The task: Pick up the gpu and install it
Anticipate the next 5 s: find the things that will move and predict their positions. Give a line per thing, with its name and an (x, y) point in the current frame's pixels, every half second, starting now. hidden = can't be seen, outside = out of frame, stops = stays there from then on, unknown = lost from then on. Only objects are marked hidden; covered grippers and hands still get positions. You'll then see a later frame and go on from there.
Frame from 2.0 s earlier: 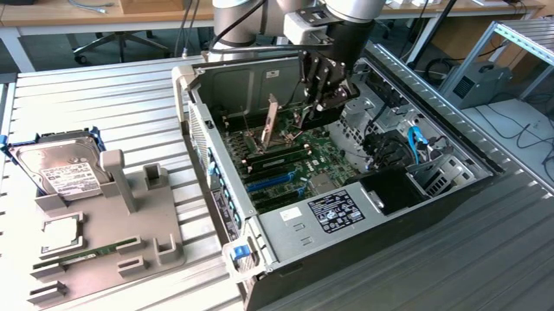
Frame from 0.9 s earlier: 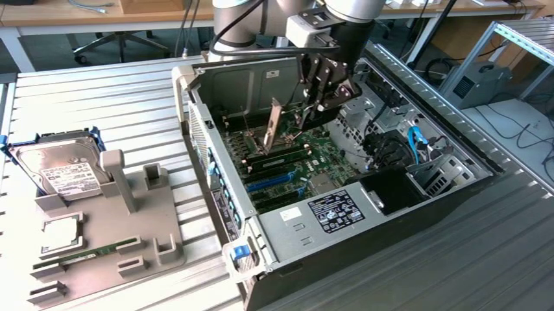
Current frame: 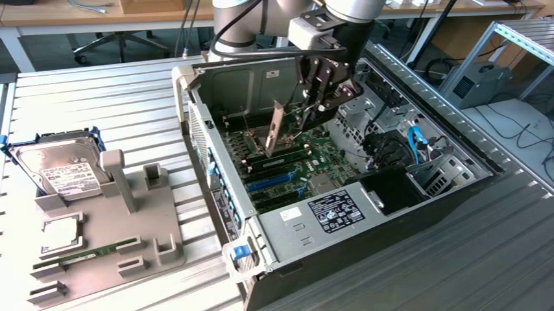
green graphics card with metal bracket: (292, 126) (293, 127) (293, 128) (294, 129) (295, 130) (296, 131) (296, 131) (297, 132) stops

